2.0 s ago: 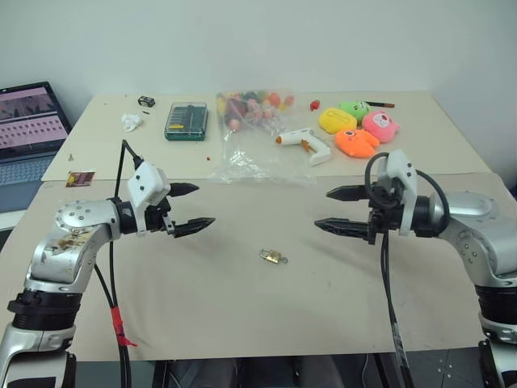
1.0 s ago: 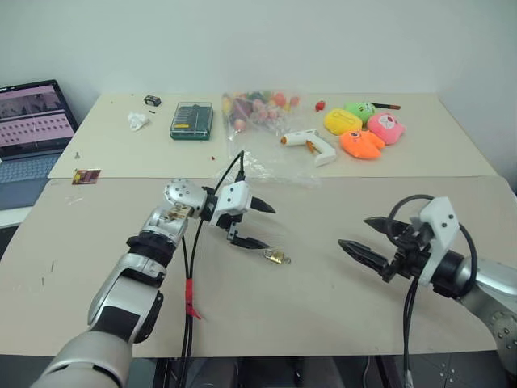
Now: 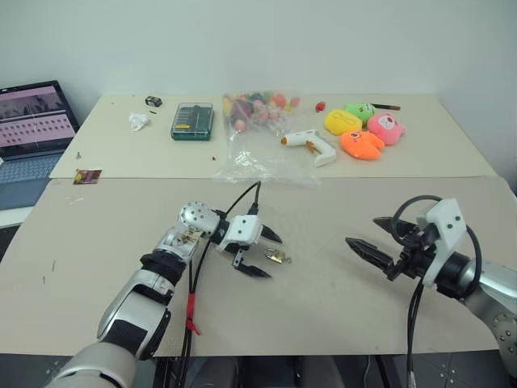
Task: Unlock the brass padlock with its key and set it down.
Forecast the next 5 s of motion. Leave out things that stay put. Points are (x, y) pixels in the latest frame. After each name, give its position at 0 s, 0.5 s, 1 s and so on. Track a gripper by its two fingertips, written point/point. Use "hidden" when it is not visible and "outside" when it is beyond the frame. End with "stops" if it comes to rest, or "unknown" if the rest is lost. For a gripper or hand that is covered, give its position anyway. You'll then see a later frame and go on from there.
brass padlock with key: (275, 256) (275, 256) (278, 235) (276, 225) (272, 238) (269, 251) (271, 248) (273, 246) (275, 245) (276, 243) (276, 236)
left gripper: (283, 242)/(271, 277) (284, 247)/(278, 271) (282, 230)/(279, 240) (278, 217)/(278, 230) (275, 230)/(274, 244) (271, 242)/(270, 257) (273, 239)/(272, 254) (275, 237)/(274, 253) (278, 236)/(276, 251) (279, 234)/(277, 249) (279, 227)/(276, 241)
right gripper: (372, 220)/(345, 238) (371, 219)/(343, 238) (359, 221)/(334, 238) (334, 228)/(316, 242) (310, 237)/(298, 248) (286, 246)/(280, 255) (284, 244)/(280, 250) (286, 240)/(281, 246) (288, 235)/(281, 243) (288, 239)/(283, 245) (286, 236)/(284, 239)

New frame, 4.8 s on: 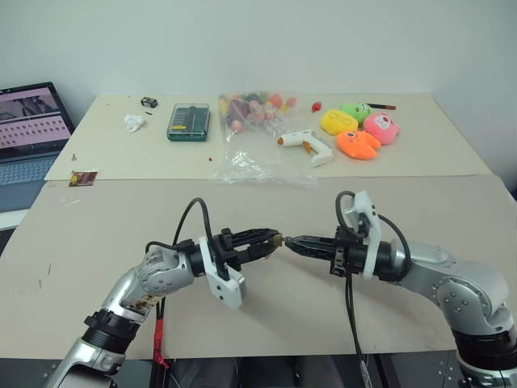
brass padlock with key: (276, 240) (275, 229) (279, 228) (282, 226) (280, 231) (275, 249) (273, 258) (274, 257) (275, 254) (275, 251) (276, 249)
left gripper: (279, 231)/(277, 247) (279, 220)/(275, 233) (282, 219)/(279, 232) (285, 218)/(282, 230) (283, 223)/(281, 237) (279, 240)/(278, 257) (277, 249)/(276, 266) (278, 248)/(277, 265) (281, 245)/(279, 262) (278, 236)/(279, 260) (267, 223)/(274, 258)
right gripper: (287, 240)/(284, 243) (286, 230)/(283, 233) (289, 248)/(286, 251) (293, 267)/(290, 269) (302, 257)/(300, 259) (303, 237)/(300, 244) (295, 244)/(290, 254) (288, 249)/(282, 257) (281, 250)/(275, 257) (278, 250)/(274, 254) (279, 249)/(276, 253)

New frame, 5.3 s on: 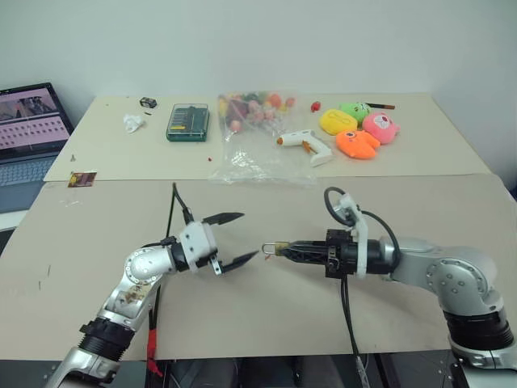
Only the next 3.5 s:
brass padlock with key: (279, 248) (281, 254) (281, 258) (282, 261) (283, 264) (284, 266) (285, 268) (286, 269)
left gripper: (245, 214)/(259, 251) (261, 234)/(266, 251) (275, 248)/(274, 256) (276, 251)/(277, 257) (277, 254)/(279, 259) (268, 251)/(274, 264) (253, 245)/(265, 273) (241, 239)/(259, 280)
right gripper: (282, 248)/(279, 252) (284, 253)/(281, 258) (283, 257)/(281, 262) (285, 260)/(282, 265) (286, 263)/(283, 269) stops

